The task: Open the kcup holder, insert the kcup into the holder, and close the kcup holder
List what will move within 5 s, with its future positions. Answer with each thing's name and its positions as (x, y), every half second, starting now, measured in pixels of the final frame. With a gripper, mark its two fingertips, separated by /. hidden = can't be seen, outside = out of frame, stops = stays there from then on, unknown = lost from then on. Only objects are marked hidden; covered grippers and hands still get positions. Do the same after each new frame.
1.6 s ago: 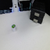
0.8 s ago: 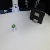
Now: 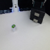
black k-cup holder drawer with silver handle: (38, 11) (38, 11) (38, 11) (38, 11) (38, 11) (38, 11) (38, 12) (38, 14) (37, 15) (37, 17) (37, 18)
robot gripper with teal finger pads: (34, 6)/(41, 8) (34, 8)/(41, 10) (34, 10)/(40, 13) (34, 13)/(40, 15) (33, 14)/(40, 16) (35, 14)/(39, 15) (34, 16)/(39, 17) (33, 18)/(39, 19) (33, 20)/(38, 22) (32, 23)/(38, 24) (31, 24)/(38, 26)

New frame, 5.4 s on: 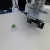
white k-cup with green lid: (14, 28) (14, 28) (14, 28) (14, 28) (14, 28) (14, 28) (14, 28) (14, 28) (14, 28) (14, 28) (14, 26)
robot gripper with teal finger pads: (30, 23)/(38, 27) (27, 19)/(34, 25) (24, 16)/(29, 23) (21, 16)/(23, 24) (17, 18)/(19, 26) (14, 21)/(15, 28) (13, 24)/(13, 31) (12, 25)/(12, 32) (13, 26)/(13, 32) (13, 27)/(13, 30) (14, 25)/(14, 28)

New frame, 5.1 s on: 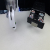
white k-cup with green lid: (14, 26) (18, 18) (23, 13) (27, 10) (30, 8) (32, 9) (34, 12) (36, 12) (36, 13) (36, 13) (37, 13)
robot gripper with teal finger pads: (14, 24)/(14, 28) (18, 16)/(18, 19) (22, 10)/(23, 13) (25, 8)/(28, 10) (28, 6)/(32, 9) (31, 7)/(34, 9) (32, 9)/(36, 11) (35, 9)/(38, 11) (34, 11)/(38, 12) (35, 10)/(39, 12) (35, 11)/(39, 12)

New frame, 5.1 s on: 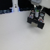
white k-cup with green lid: (37, 13) (37, 15) (36, 15) (36, 16) (36, 16) (36, 16) (36, 16) (36, 16) hidden hidden hidden
black k-cup holder drawer with silver handle: (36, 18) (36, 18) (36, 18) (36, 18) (36, 18) (36, 18) (36, 18) (36, 18) (36, 18) (37, 17) (37, 15)
robot gripper with teal finger pads: (35, 11)/(39, 12) (35, 13)/(39, 14) (34, 13)/(39, 15) (34, 12)/(40, 15) (33, 12)/(41, 14) (32, 15)/(40, 19) (30, 19)/(39, 23) (29, 22)/(38, 27) (30, 25)/(39, 27) (32, 24)/(40, 26) (34, 22)/(42, 23)

